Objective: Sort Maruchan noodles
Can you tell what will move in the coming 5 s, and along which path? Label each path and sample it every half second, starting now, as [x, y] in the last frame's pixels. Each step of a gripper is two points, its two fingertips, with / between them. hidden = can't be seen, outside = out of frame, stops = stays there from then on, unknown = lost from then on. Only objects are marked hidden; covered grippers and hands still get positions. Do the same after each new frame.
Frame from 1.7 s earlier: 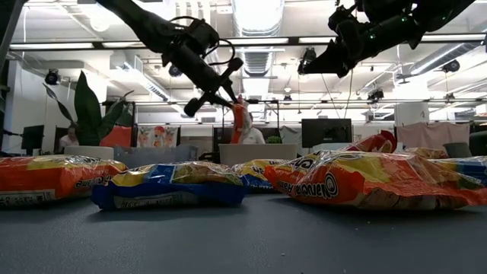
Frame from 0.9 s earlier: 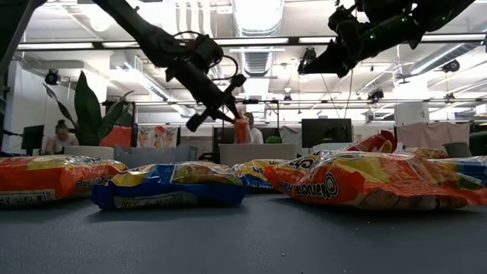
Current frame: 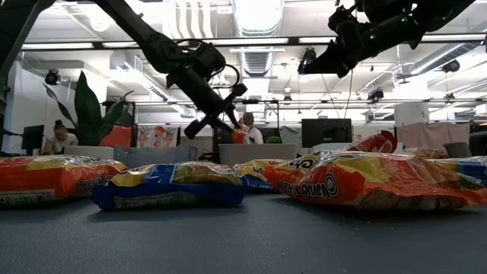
robot's left gripper: [237, 134]/[238, 133] [233, 137]/[235, 136] [234, 137]/[238, 133] [220, 132]/[224, 128] [218, 116]/[221, 114] [196, 96]/[196, 95] [126, 115]/[125, 115] [118, 137]/[108, 144] [128, 134]/[124, 140] [122, 159]/[115, 169] [116, 169]/[112, 175]

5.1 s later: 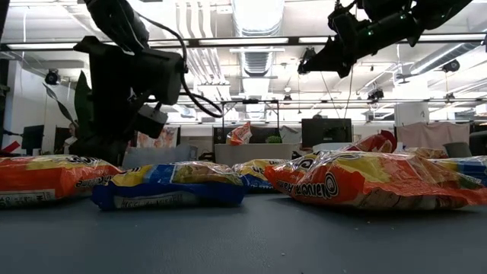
dark red ramen packet: hidden hidden hidden [115, 171] [128, 171] [141, 171] [148, 171] [155, 171] [161, 171] [161, 171] [177, 169]
robot's left gripper: [117, 168]/[114, 172] [121, 173]/[121, 173] [156, 117]/[156, 117] [107, 148]/[107, 148] [162, 153]/[162, 153] [144, 132]/[144, 132] [131, 145]/[131, 145] [159, 161]/[160, 162] [173, 138]/[172, 138] [146, 151]/[146, 151] [131, 173]/[131, 173]
robot's right gripper: [302, 69]/[302, 69] [302, 69]/[302, 69] [302, 69]/[302, 69] [302, 68]/[302, 68] [302, 67]/[302, 67] [302, 68]/[302, 68] [299, 63]/[299, 63] [299, 62]/[299, 62] [284, 76]/[284, 76] [245, 115]/[245, 115] [223, 140]/[223, 140]

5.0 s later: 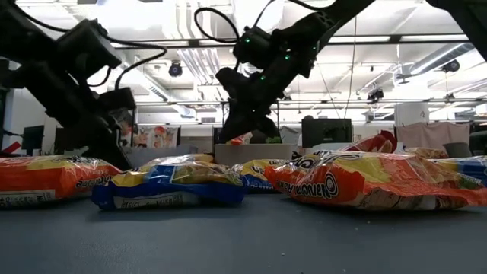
dark red ramen packet: [177, 169] [182, 170] [185, 170] [188, 170] [190, 164] [189, 160] [187, 160] [186, 159] [184, 156] [179, 151] [175, 151]
robot's left gripper: [131, 173]/[131, 173] [133, 184]/[133, 184] [150, 155]/[150, 154] [156, 165]/[156, 165] [147, 187]/[147, 188] [149, 189]/[149, 190] [150, 187]/[151, 188] [153, 185]/[153, 186] [155, 166]/[155, 166] [166, 109]/[166, 103] [179, 118]/[178, 115]
robot's right gripper: [223, 140]/[223, 140] [215, 137]/[220, 142] [219, 135]/[235, 152] [217, 141]/[234, 161] [211, 143]/[229, 164] [204, 134]/[220, 157] [187, 138]/[200, 162] [190, 144]/[197, 156] [192, 139]/[196, 146] [191, 138]/[194, 143] [190, 139]/[192, 142]

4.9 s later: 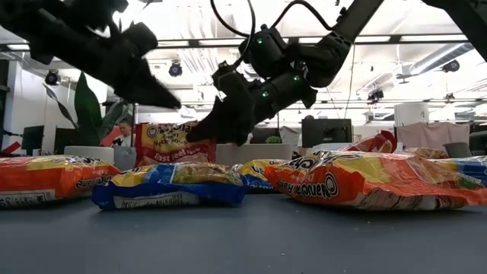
dark red ramen packet: [175, 151] [175, 151] [175, 152] [177, 152] [181, 133] [181, 102] [165, 112] [172, 131] [175, 144] [167, 152] [161, 155]
robot's left gripper: [180, 108]/[179, 104] [178, 142]/[177, 141] [179, 140]/[178, 139] [180, 139]/[180, 138] [187, 113]/[188, 111] [186, 82]/[191, 83] [161, 102]/[169, 103] [174, 122]/[182, 123] [174, 131]/[182, 133] [177, 133]/[189, 136] [177, 127]/[189, 130]
robot's right gripper: [190, 138]/[192, 142] [190, 139]/[192, 142] [187, 134]/[191, 141] [192, 120]/[197, 131] [231, 87]/[231, 99] [263, 46]/[262, 57] [270, 46]/[270, 55] stops

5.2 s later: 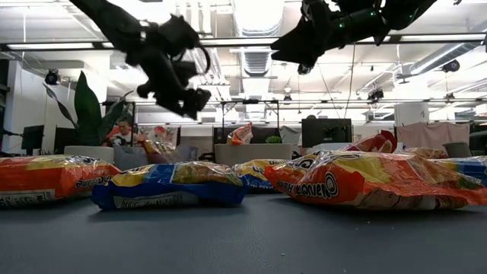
robot's left gripper: [184, 115]/[194, 118] [200, 101]/[200, 98] [206, 111]/[204, 110] [206, 118]/[203, 117] [206, 118]/[203, 117] [207, 118]/[204, 117] [207, 118]/[204, 117] [209, 116]/[206, 115] [210, 115]/[208, 113] [219, 117]/[218, 115] [240, 146]/[241, 146]
robot's right gripper: [271, 48]/[271, 57] [271, 42]/[271, 59] [272, 38]/[273, 58] [283, 106]/[287, 118] [286, 148]/[287, 152] [282, 158]/[283, 161] [283, 159]/[283, 159] [275, 147]/[275, 147] [258, 146]/[258, 146] [283, 139]/[283, 139] [306, 151]/[306, 151]

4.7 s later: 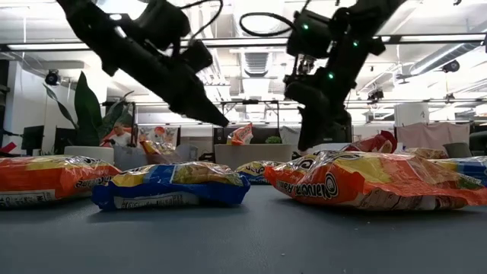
blue and yellow ramen packet: [266, 173] [266, 173] [267, 173] [267, 171] [268, 169] [267, 166] [265, 161] [285, 149] [321, 132] [356, 115] [368, 123]
robot's left gripper: [227, 124]/[227, 123] [243, 154]/[243, 154] [241, 168]/[241, 168] [235, 174]/[235, 174] [235, 174]/[235, 174] [235, 174]/[235, 174] [236, 163]/[236, 163] [225, 108]/[225, 108] [217, 59]/[217, 59] [212, 65]/[212, 65] [212, 67]/[212, 67]
robot's right gripper: [302, 149]/[302, 149] [302, 150]/[304, 151] [294, 146]/[310, 155] [288, 147]/[311, 161] [268, 159]/[289, 175] [265, 157]/[278, 169] [269, 159]/[273, 163] [273, 113]/[276, 117] [311, 73]/[314, 75] [354, 97]/[357, 97] [369, 124]/[372, 123]

